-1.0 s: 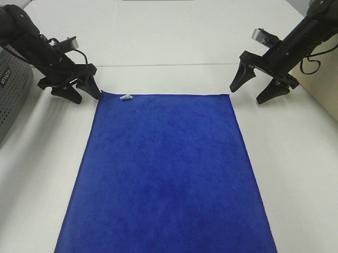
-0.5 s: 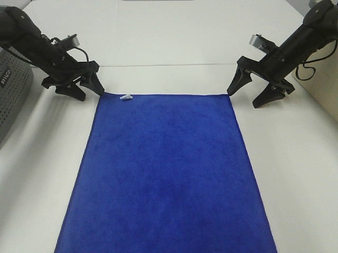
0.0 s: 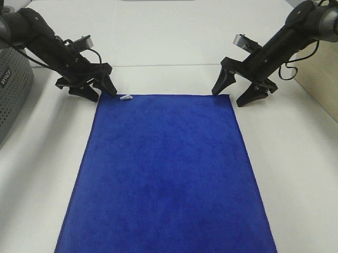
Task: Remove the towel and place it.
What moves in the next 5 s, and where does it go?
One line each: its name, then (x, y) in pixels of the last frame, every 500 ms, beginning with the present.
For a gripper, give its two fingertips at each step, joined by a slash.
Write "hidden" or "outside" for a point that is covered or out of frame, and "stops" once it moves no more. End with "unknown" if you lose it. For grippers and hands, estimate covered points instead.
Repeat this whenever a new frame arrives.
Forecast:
blue towel: (166, 181) (166, 181) (166, 181) (166, 180) (166, 175) (165, 165) (165, 157) (164, 160) (163, 162) stops
left gripper: (97, 101)/(115, 95) (111, 100)/(131, 98) (119, 102)/(123, 100) (117, 98)/(121, 96) (118, 83)/(122, 80) (121, 62)/(125, 58) (124, 44)/(127, 41) (125, 54)/(129, 51) (127, 64)/(130, 60) (129, 70)/(131, 66) (128, 70)/(130, 66)
right gripper: (213, 94)/(239, 106) (199, 97)/(224, 101) (212, 98)/(215, 99) (214, 96)/(217, 97) (216, 86)/(219, 88) (209, 58)/(211, 60) (202, 34)/(204, 38) (200, 46)/(201, 50) (198, 50)/(200, 53) (198, 52)/(199, 56) (200, 55)/(201, 58)

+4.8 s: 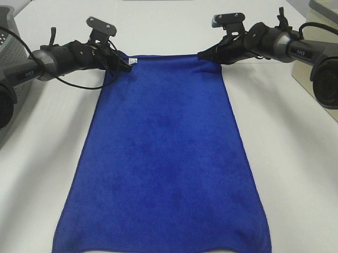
left gripper: (129, 71)/(132, 67) (125, 68)/(128, 63) (120, 55)/(129, 49) (60, 16)/(91, 20) outside outside outside outside outside outside outside
right gripper: (198, 55)/(199, 59) (202, 53)/(205, 57) (204, 36)/(208, 43) outside outside outside outside outside outside outside outside

